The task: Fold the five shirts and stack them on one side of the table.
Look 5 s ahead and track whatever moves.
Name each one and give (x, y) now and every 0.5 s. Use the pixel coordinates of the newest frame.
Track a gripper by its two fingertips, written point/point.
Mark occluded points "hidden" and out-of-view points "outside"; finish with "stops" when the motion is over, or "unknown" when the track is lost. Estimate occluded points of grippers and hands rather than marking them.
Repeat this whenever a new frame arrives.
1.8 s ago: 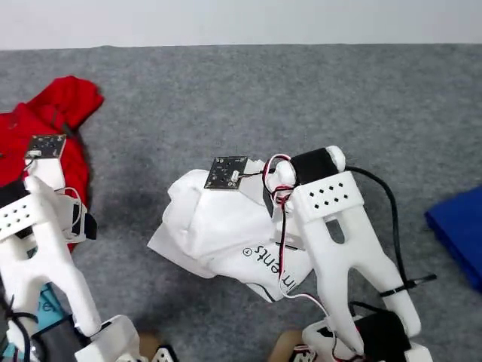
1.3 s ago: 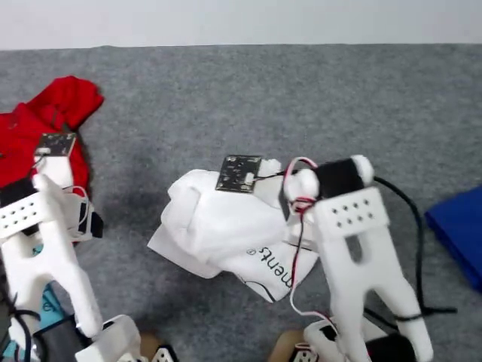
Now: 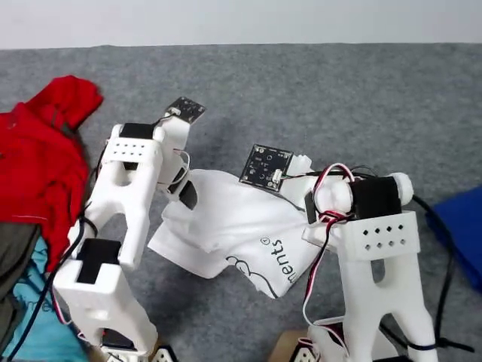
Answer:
white printed T-shirt: (236, 231) (234, 226) (228, 212) (221, 199) (214, 209) (211, 227) (222, 200) (230, 129) (226, 85) (219, 104) (224, 153)
left gripper: (161, 201)/(186, 216) (156, 187)/(163, 190) (127, 144)/(133, 147) (77, 116)/(86, 117) (23, 135)/(26, 137) (0, 146)/(0, 150) (45, 96)/(52, 99) (61, 31)/(72, 32) (31, 0)/(42, 0) (9, 11)/(16, 11) (52, 65)/(59, 66)
right gripper: (303, 219)/(306, 213) (305, 220)/(308, 214) (327, 211)/(331, 205) (365, 183)/(371, 176) (396, 165)/(405, 161) (409, 171)/(420, 168) (380, 133)/(390, 128) (386, 64)/(395, 60) (413, 28)/(422, 25) (413, 46)/(423, 42) (391, 96)/(399, 92)

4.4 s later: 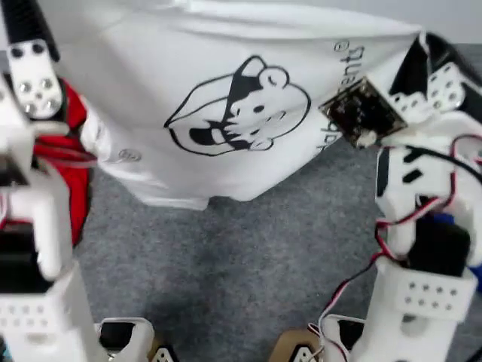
white printed T-shirt: (218, 94) (223, 143) (227, 192) (232, 241) (237, 244) (240, 244) stops
left gripper: (0, 0)/(8, 0) (43, 54)/(51, 55) (86, 108)/(94, 110) (130, 162)/(137, 164) (104, 177)/(126, 187) (136, 235)/(151, 254) (145, 251)/(158, 276) (151, 243)/(160, 268) (158, 244)/(166, 269) (160, 242)/(169, 261) (160, 231)/(168, 247)
right gripper: (418, 35)/(428, 32) (395, 86)/(404, 82) (372, 137)/(380, 131) (349, 188)/(356, 181) (367, 198)/(383, 191) (373, 210)/(408, 190) (378, 228)/(404, 213) stops

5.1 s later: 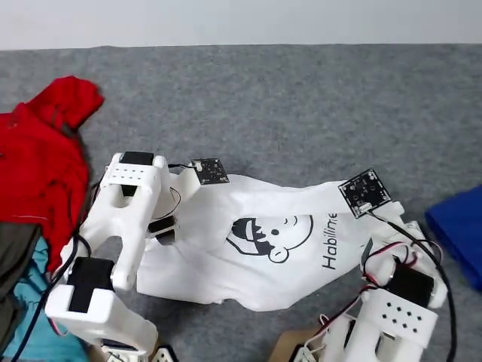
left gripper: (160, 228)/(168, 244) (157, 227)/(164, 241) (156, 224)/(163, 238) (155, 226)/(163, 245) (154, 232)/(162, 255) (154, 234)/(160, 251) (148, 222)/(153, 229) (133, 189)/(139, 195) (142, 184)/(150, 191) (148, 179)/(158, 187) (149, 178)/(158, 185)
right gripper: (380, 228)/(405, 215) (380, 228)/(405, 215) (380, 228)/(405, 215) (380, 228)/(405, 215) (380, 228)/(405, 215) (380, 228)/(405, 215) (379, 228)/(404, 215) (375, 228)/(401, 216) (357, 216)/(380, 203) (342, 206)/(361, 192) (340, 204)/(354, 193)

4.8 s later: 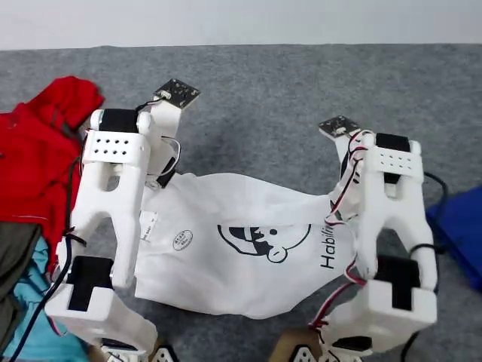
white printed T-shirt: (238, 242) (238, 242) (238, 241) (243, 225) (249, 192) (207, 177) (122, 206) (130, 215) (136, 232) stops
left gripper: (148, 176)/(158, 184) (151, 181)/(159, 187) (163, 184)/(169, 189) (148, 134)/(156, 137) (114, 63)/(127, 66) (49, 39)/(62, 47) (42, 54)/(55, 62) (47, 118)/(55, 120) (61, 181)/(68, 183) (71, 194)/(78, 196) (71, 194)/(78, 196)
right gripper: (339, 205)/(357, 192) (341, 201)/(349, 195) (343, 194)/(349, 189) (361, 152)/(367, 146) (414, 145)/(421, 139) (461, 179)/(468, 173) (412, 184)/(419, 178) (324, 200)/(332, 189) (240, 214)/(246, 192) (173, 217)/(177, 191) (153, 203)/(163, 180)

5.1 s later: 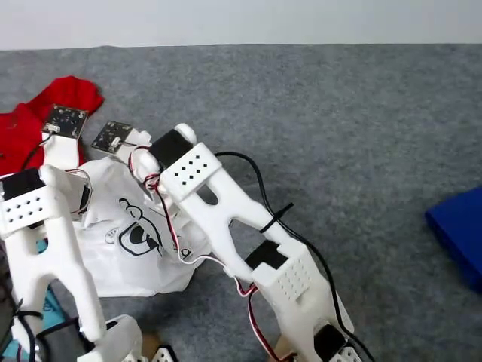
white printed T-shirt: (136, 232) (136, 232) (136, 232) (137, 232) (137, 232) (137, 232) (137, 232) (138, 231) (143, 221) (164, 198) (200, 174)
left gripper: (71, 194)/(78, 196) (71, 194)/(78, 196) (71, 194)/(78, 196) (71, 194)/(78, 196) (71, 194)/(78, 196) (71, 194)/(78, 196) (71, 194)/(78, 196) (71, 194)/(78, 196) (71, 175)/(79, 177) (59, 130)/(69, 133) (26, 88)/(40, 94)
right gripper: (149, 201)/(160, 178) (149, 206)/(160, 185) (156, 201)/(163, 191) (163, 189)/(169, 179) (172, 186)/(182, 167) (158, 199)/(170, 177) (164, 202)/(175, 184) (178, 196)/(183, 189) (212, 167)/(217, 161) (274, 130)/(280, 123) (351, 114)/(359, 107)

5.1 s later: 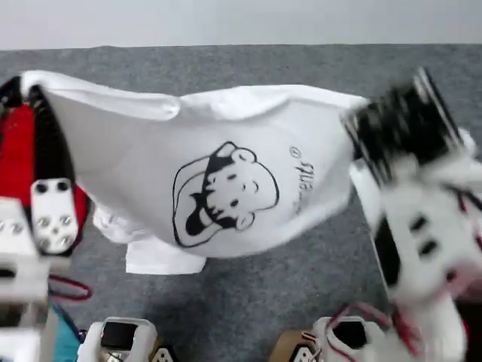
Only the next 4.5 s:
white printed T-shirt: (207, 170) (205, 233) (217, 239) (225, 217) (223, 204) (222, 188) (222, 186) (222, 204) (225, 219) (228, 225)
left gripper: (19, 79)/(35, 87) (0, 164)/(0, 169) (30, 141)/(40, 148) (71, 86)/(85, 93) (105, 67)/(114, 72) (122, 56)/(130, 60) (132, 74)/(139, 77) (146, 117)/(152, 121) (165, 170)/(170, 177) (160, 238)/(163, 246)
right gripper: (366, 111)/(375, 104) (424, 177)/(444, 165) (391, 169)/(407, 159) (355, 132)/(364, 126) (347, 112)/(355, 106) (340, 90)/(346, 85) (334, 94)/(341, 89) (335, 133)/(341, 128) (341, 159)/(347, 154) (346, 168)/(352, 163)

